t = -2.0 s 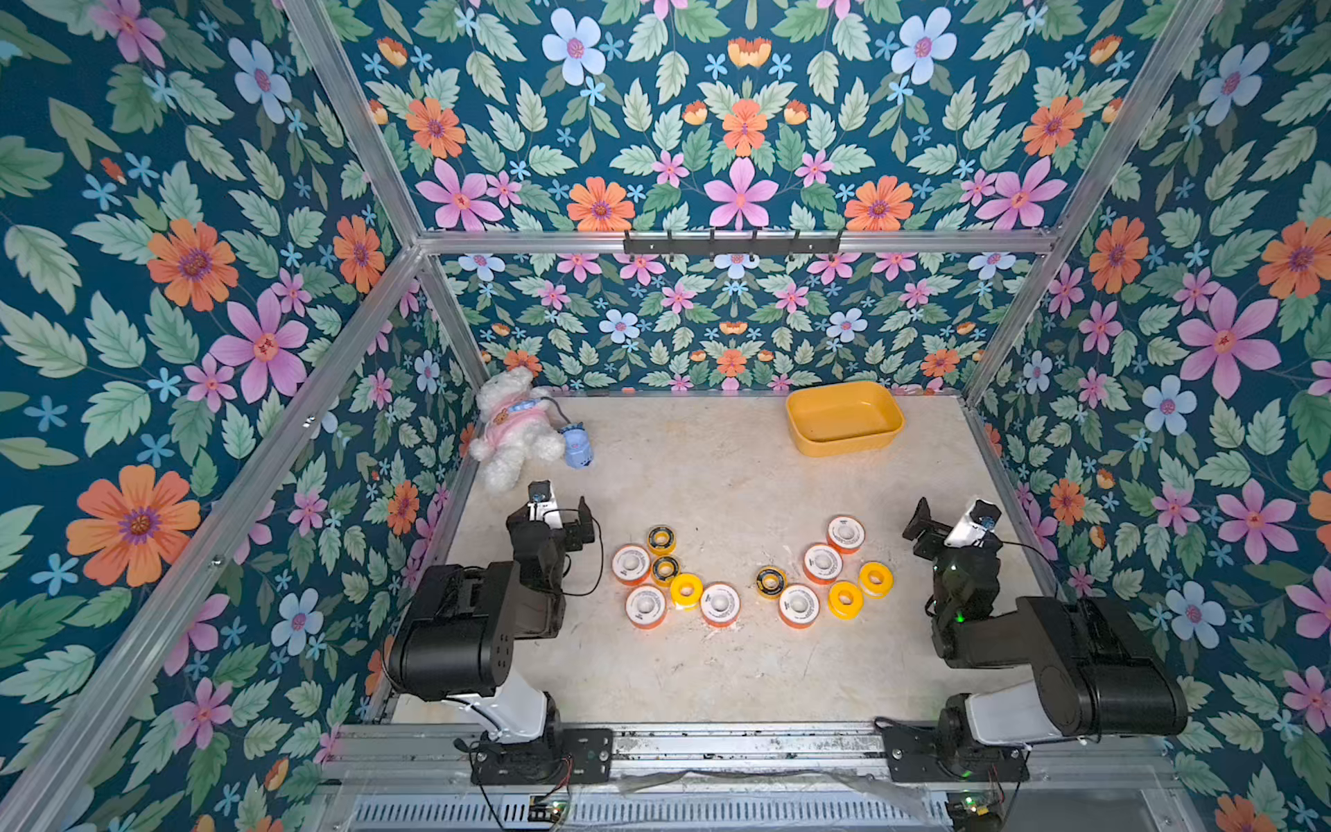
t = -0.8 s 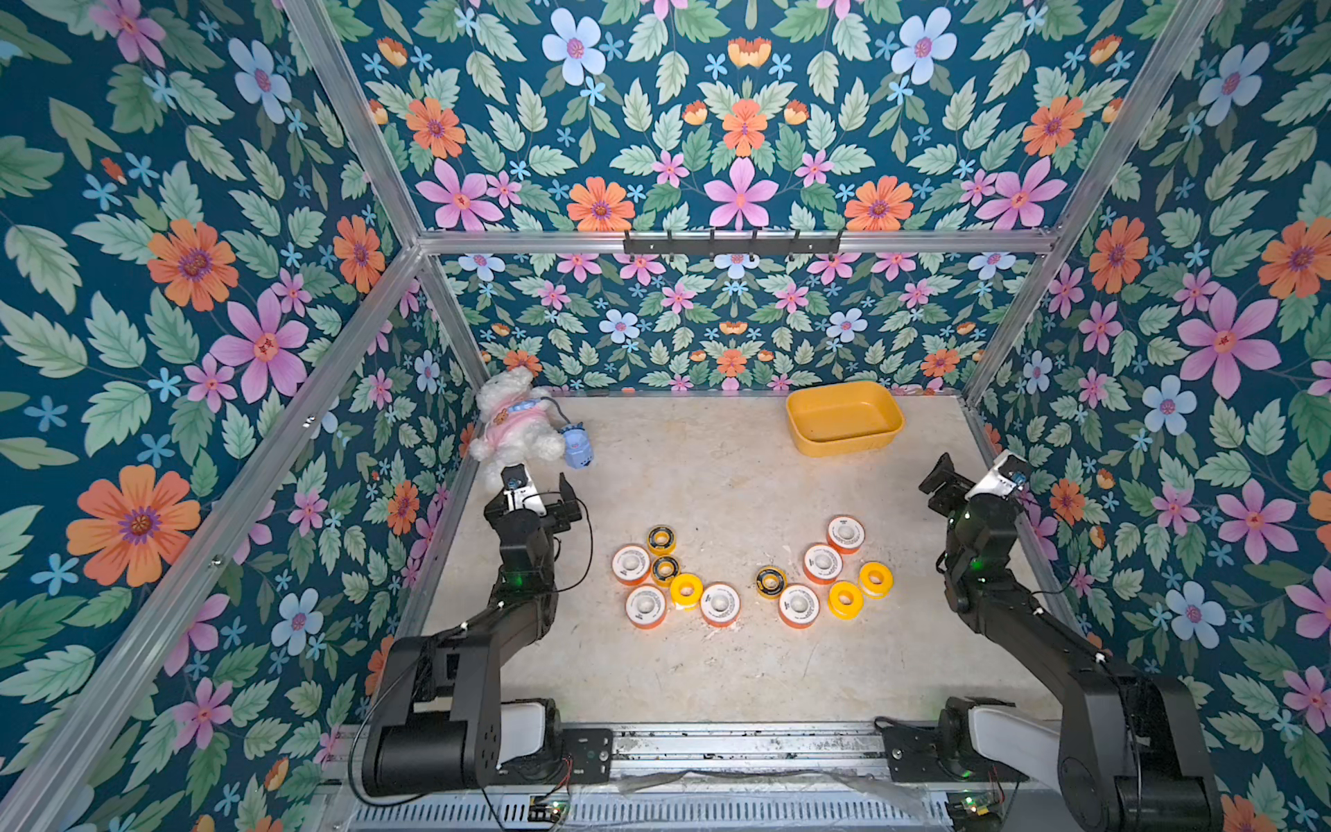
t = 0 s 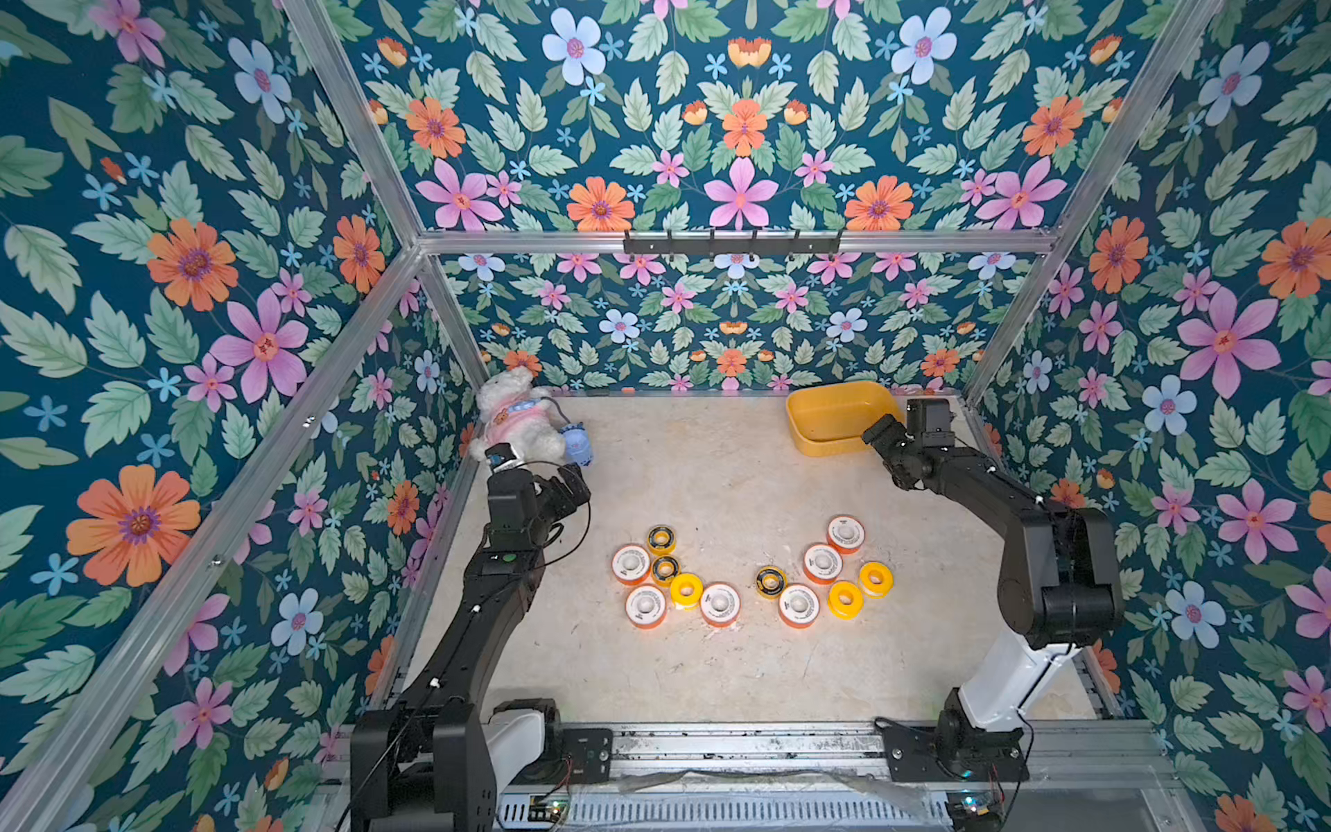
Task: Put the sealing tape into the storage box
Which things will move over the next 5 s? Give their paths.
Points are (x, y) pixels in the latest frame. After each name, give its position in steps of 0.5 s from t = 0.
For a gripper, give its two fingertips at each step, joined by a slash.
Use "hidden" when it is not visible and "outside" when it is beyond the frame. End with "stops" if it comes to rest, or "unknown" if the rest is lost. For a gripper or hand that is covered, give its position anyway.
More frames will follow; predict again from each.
yellow storage box: (842, 416) (842, 416) (842, 416) (831, 422) (803, 437) (778, 462) (759, 487) (752, 496) stops
left gripper: (545, 478)/(574, 462) (562, 483)/(586, 470) (568, 483)/(591, 472) (571, 483)/(594, 475) (574, 485)/(597, 476) (586, 485)/(607, 480) (593, 487)/(613, 487) (597, 499)/(618, 504) (604, 520)/(623, 536) (619, 537)/(631, 560) (622, 545)/(630, 570)
right gripper: (867, 433)/(890, 418) (849, 433)/(871, 416) (844, 439)/(863, 422) (837, 444)/(851, 426) (824, 445)/(836, 426) (803, 470)/(811, 449) (790, 493)/(794, 472) (783, 500)/(789, 479) (780, 496)/(790, 477) (803, 486)/(818, 467) (815, 483)/(833, 466)

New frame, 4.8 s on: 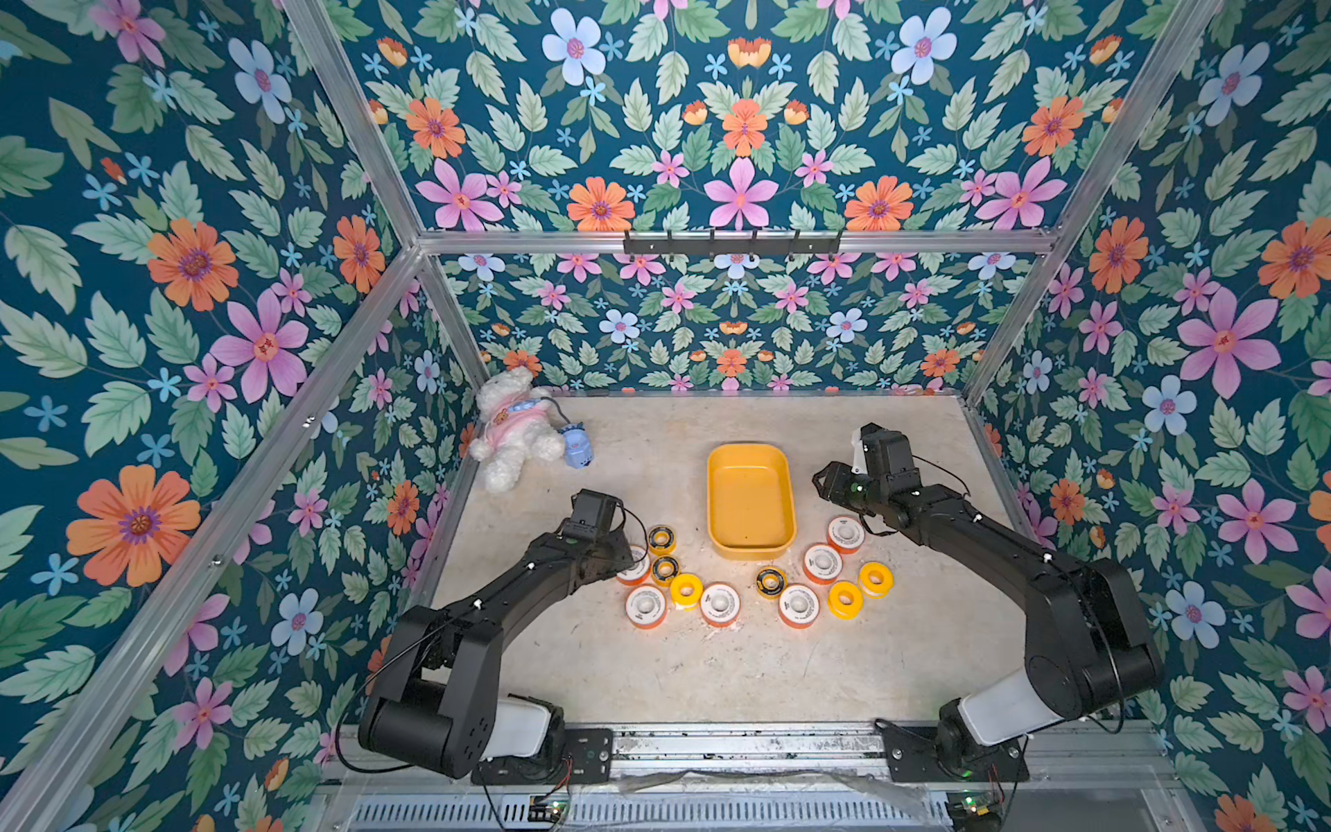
white and orange tape roll: (630, 564) (630, 564) (632, 555) (658, 527) (684, 499) (720, 485) (742, 479) (753, 477) stops
left gripper: (620, 543)/(628, 568) (625, 548)/(633, 573) (630, 541)/(636, 566) (656, 514)/(661, 539) (682, 487)/(686, 512) (718, 473)/(722, 496) (740, 466)/(744, 488) (750, 463)/(754, 483) stops
right gripper: (813, 483)/(832, 466) (817, 483)/(834, 466) (809, 489)/(826, 470) (799, 492)/(814, 474) (788, 495)/(803, 478) stops

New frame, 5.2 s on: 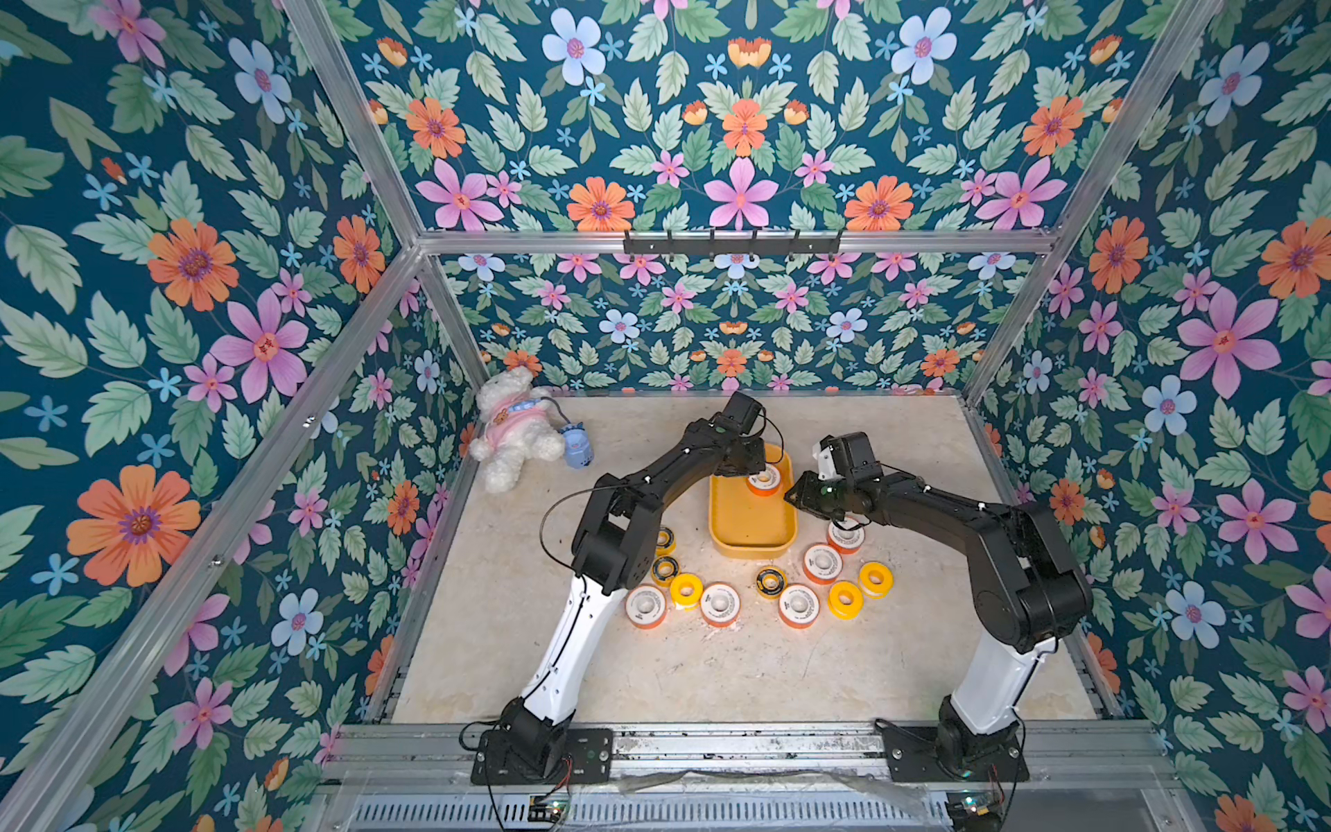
left gripper: (753, 458)/(757, 474) (751, 456)/(753, 472) (751, 453)/(753, 470) (752, 459)/(754, 476) (753, 460)/(757, 476) (755, 458)/(759, 474) (747, 439)/(749, 460) (696, 465)/(698, 488) (659, 493)/(663, 514) stops
right gripper: (784, 495)/(799, 480) (784, 495)/(799, 480) (786, 495)/(799, 480) (786, 495)/(799, 480) (786, 497)/(799, 483) (786, 499)/(799, 483) (807, 485)/(824, 468) (829, 517)/(841, 494) (824, 535)/(836, 512) (821, 537)/(836, 518) (826, 524)/(836, 504)

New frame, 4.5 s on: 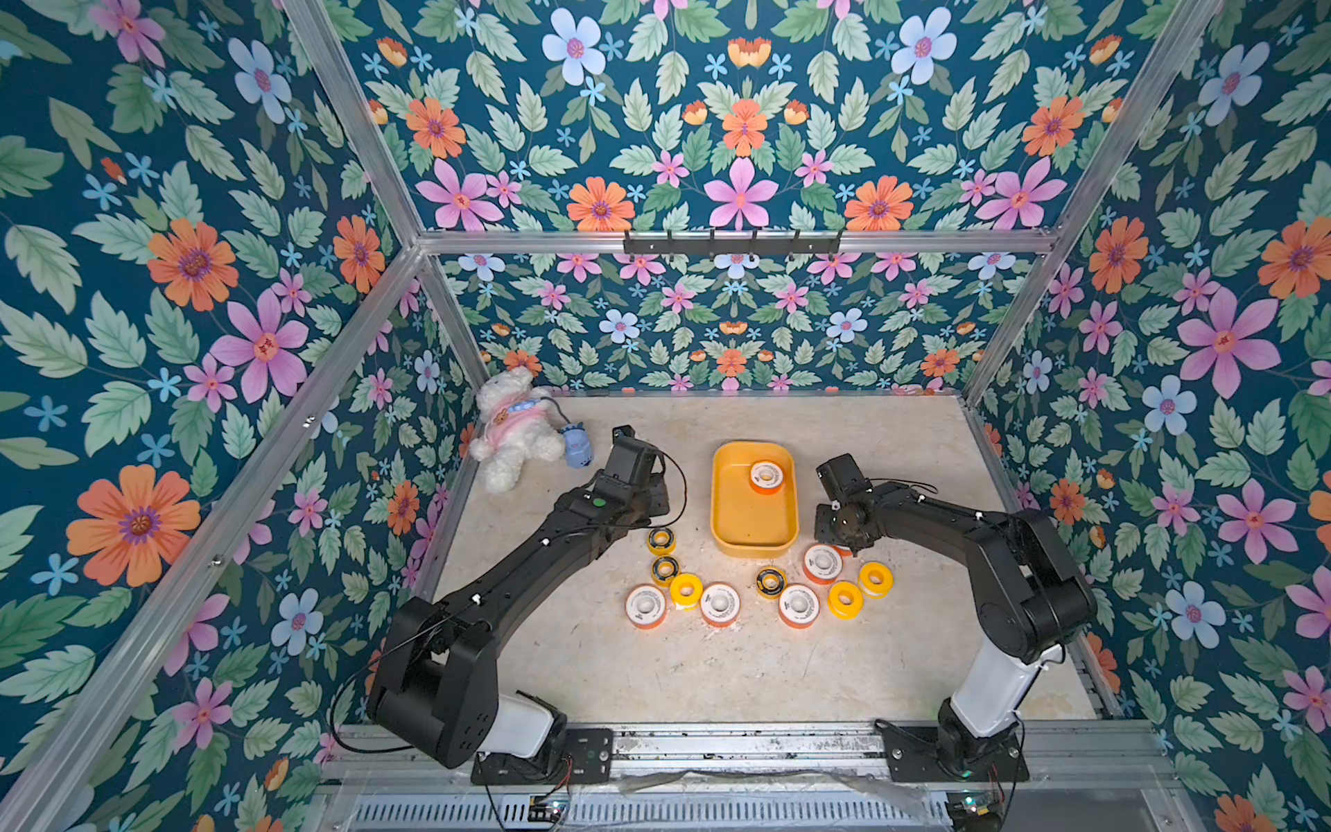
white and orange tape roll: (842, 535) (842, 520) (842, 506) (832, 493) (809, 495) (787, 496) (771, 499) stops
left gripper: (659, 493)/(663, 514) (659, 495)/(663, 515) (659, 496)/(663, 517) (659, 497)/(664, 518) (660, 496)/(664, 517) (661, 495)/(665, 516) (661, 495)/(665, 516) (661, 495)/(665, 516) (661, 495)/(665, 516) (654, 523)/(659, 546) (646, 557)/(651, 584)
right gripper: (821, 537)/(836, 518) (826, 524)/(836, 504) (831, 511)/(836, 491) (823, 498)/(825, 477) (798, 501)/(800, 479) (774, 504)/(776, 481) (756, 507)/(760, 484) (753, 509)/(757, 486) (755, 505)/(757, 478) (768, 499)/(773, 473) (785, 493)/(793, 469)

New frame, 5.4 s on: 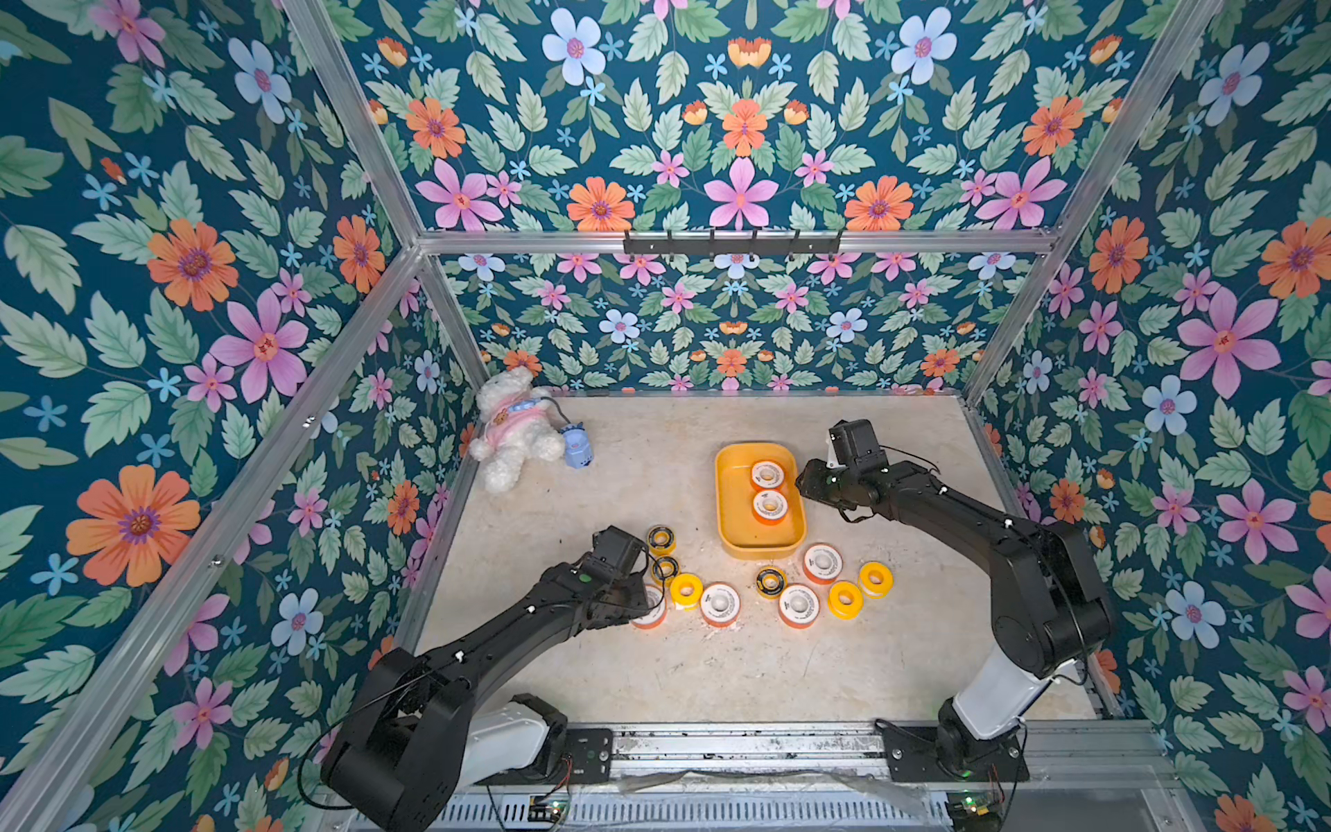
white and orange tape roll: (645, 605) (645, 605) (645, 589) (666, 549) (716, 516) (747, 515) (754, 524) (761, 530) (766, 536) stops
left gripper: (638, 584)/(645, 614) (642, 590)/(645, 615) (645, 575)/(646, 600) (668, 537)/(668, 563) (717, 503)/(717, 529) (749, 501)/(747, 526) (759, 509)/(754, 534) (767, 516)/(763, 541) (773, 519)/(770, 546) (775, 515)/(772, 544) (756, 497)/(753, 525)

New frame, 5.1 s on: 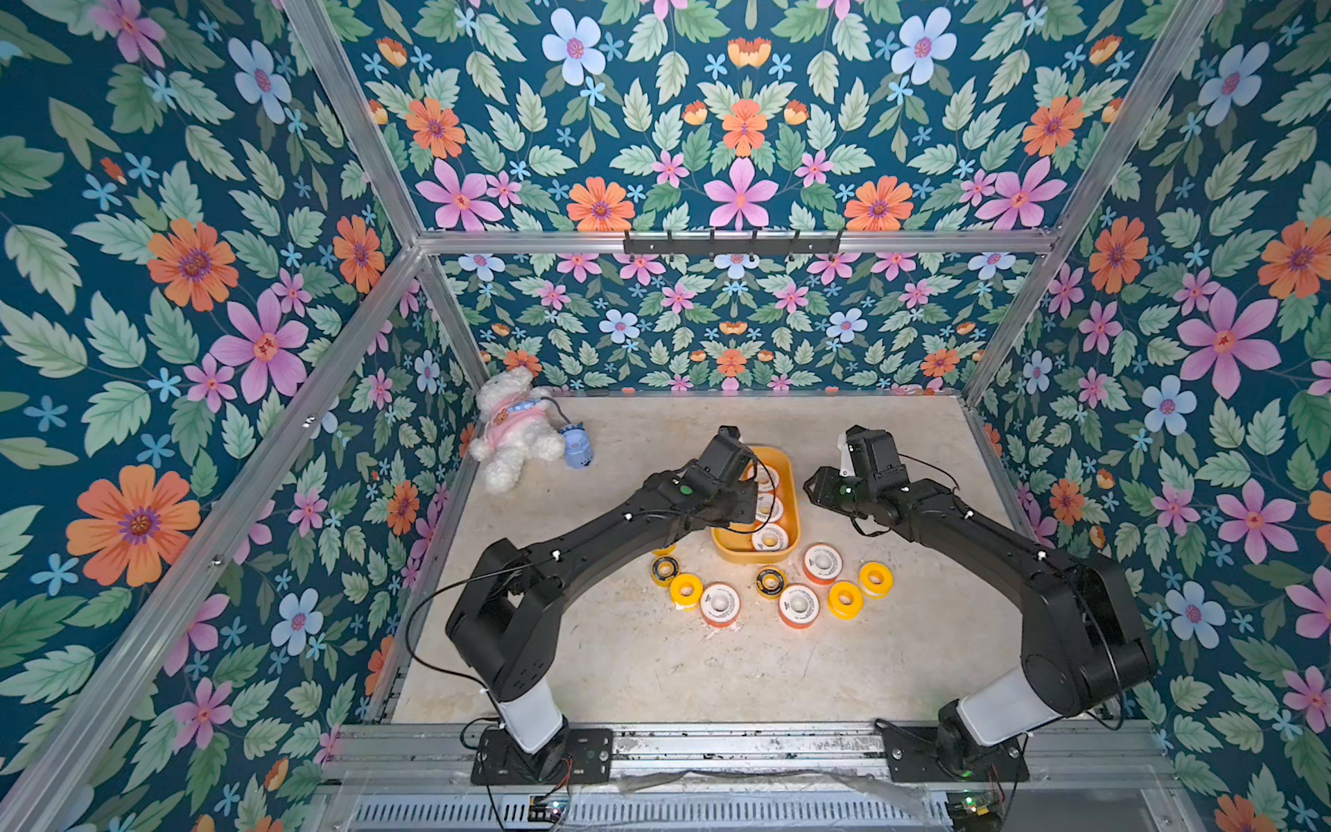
black and yellow tape roll: (769, 580) (769, 580) (769, 580) hidden hidden hidden hidden (728, 551) (725, 513) (729, 476) (730, 470)
left gripper: (751, 493)/(749, 520) (699, 496)/(698, 520) (677, 507)/(677, 528) stops
right gripper: (805, 491)/(819, 470) (815, 526)/(830, 503) (781, 566)/(794, 541) (760, 587)/(769, 562) (755, 594)/(759, 569) (755, 597)/(757, 573) (751, 594)/(753, 570) (730, 569)/(732, 551) (720, 522)/(722, 505) (724, 487)/(726, 467) (724, 480)/(726, 460)

